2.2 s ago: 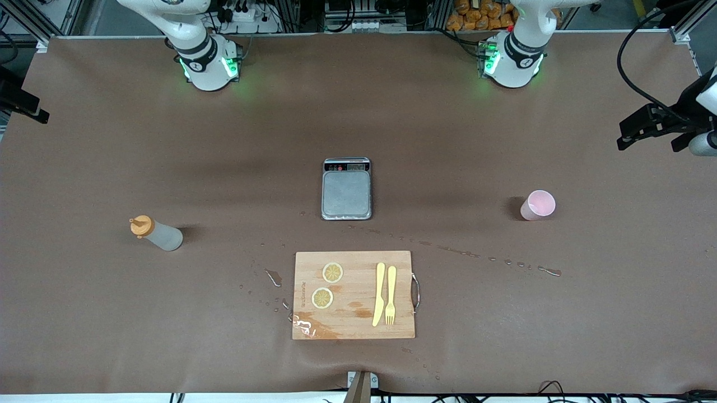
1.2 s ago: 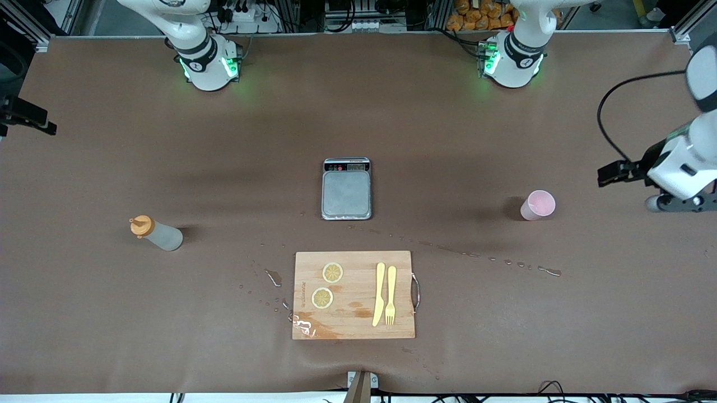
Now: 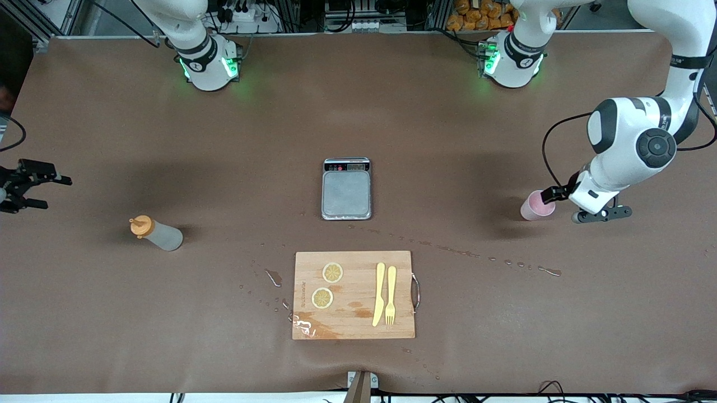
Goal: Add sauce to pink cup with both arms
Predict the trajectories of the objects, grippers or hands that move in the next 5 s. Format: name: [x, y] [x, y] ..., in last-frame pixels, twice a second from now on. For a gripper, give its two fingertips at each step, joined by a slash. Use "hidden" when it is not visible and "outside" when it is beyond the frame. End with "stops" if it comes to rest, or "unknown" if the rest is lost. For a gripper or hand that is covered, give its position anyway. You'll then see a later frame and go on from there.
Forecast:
pink cup: [538, 205] [538, 205] [536, 207] [535, 209] [509, 216] [438, 202] [402, 196] [375, 191] [348, 187] stops
sauce bottle with orange cap: [158, 234] [158, 234] [158, 234] [158, 234] [158, 234] [158, 234] [151, 234] [143, 233] [135, 233] [155, 222] [189, 208]
robot's left gripper: [546, 202]/[576, 198] [547, 204]/[568, 201] [546, 204]/[557, 202] [547, 207]/[548, 207] [522, 214]/[523, 214] [452, 199]/[453, 198] [385, 181]/[386, 181] [360, 175]/[361, 175] [354, 178]/[355, 178] [350, 182]/[356, 180] [344, 192]/[370, 182]
robot's right gripper: [47, 204]/[70, 182] [78, 221]/[93, 194] [102, 237]/[115, 207] [116, 243]/[128, 213] [133, 246]/[144, 217] [149, 249]/[159, 221] [158, 248]/[166, 219] [162, 243]/[168, 225] [142, 241]/[145, 225] [157, 234]/[156, 218] [185, 219]/[182, 204]

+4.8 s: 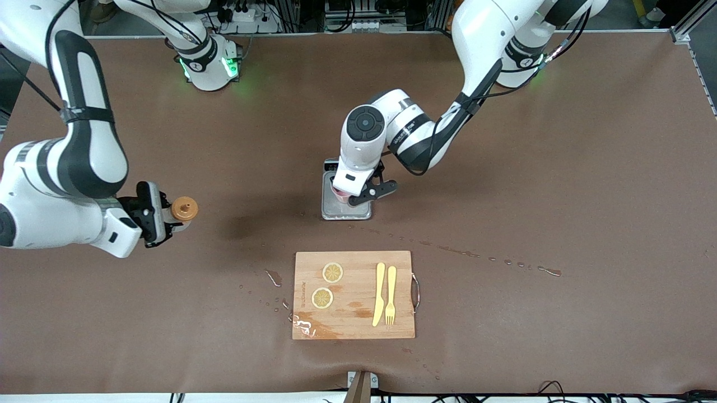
sauce bottle with orange cap: [180, 212] [203, 203] [245, 185] [261, 175] [262, 167] [263, 160] [265, 160] [262, 162] [254, 167] [232, 180] [211, 194]
robot's left gripper: [345, 188]/[363, 181] [362, 190]/[393, 175] [442, 199]/[477, 182] [532, 193]/[574, 180] [585, 174]/[631, 168] [636, 155]/[686, 152] [624, 151]/[673, 150] [624, 150]/[673, 149] stops
robot's right gripper: [179, 223]/[176, 207] [193, 211]/[190, 196] [221, 190]/[220, 175] [246, 170]/[248, 154] [256, 159]/[260, 144] [251, 161]/[255, 146] [253, 164]/[256, 150] [248, 166]/[252, 152] [241, 170]/[246, 156] [226, 178]/[234, 164] [205, 186]/[213, 172]

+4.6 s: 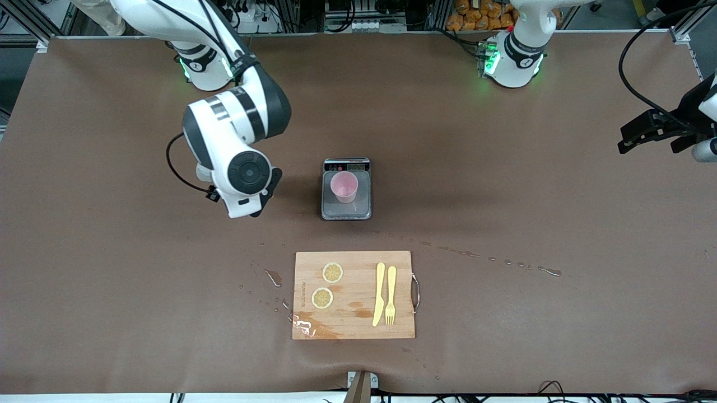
sauce bottle with orange cap: [224, 185] [206, 197] [185, 210] [162, 222] [149, 232] [146, 241] [142, 252] [141, 260] stops
robot's right gripper: [217, 180]/[225, 166] [196, 190]/[204, 175] [166, 208]/[172, 193] [146, 227]/[151, 213] [138, 238]/[143, 224] [148, 250]/[155, 236] [142, 260]/[150, 247] [142, 267]/[151, 255] [122, 278]/[143, 252] [74, 276]/[98, 247] [55, 258]/[83, 228]

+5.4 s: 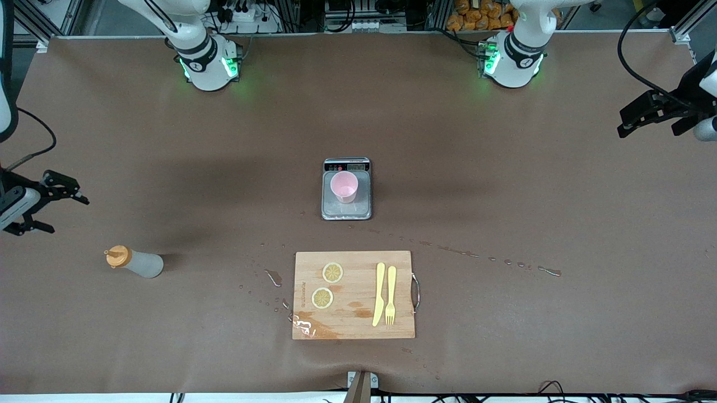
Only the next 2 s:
robot's right gripper: [54, 229]/[86, 203] [57, 193]/[95, 179] [45, 166]/[86, 163] [28, 154]/[73, 153] unknown

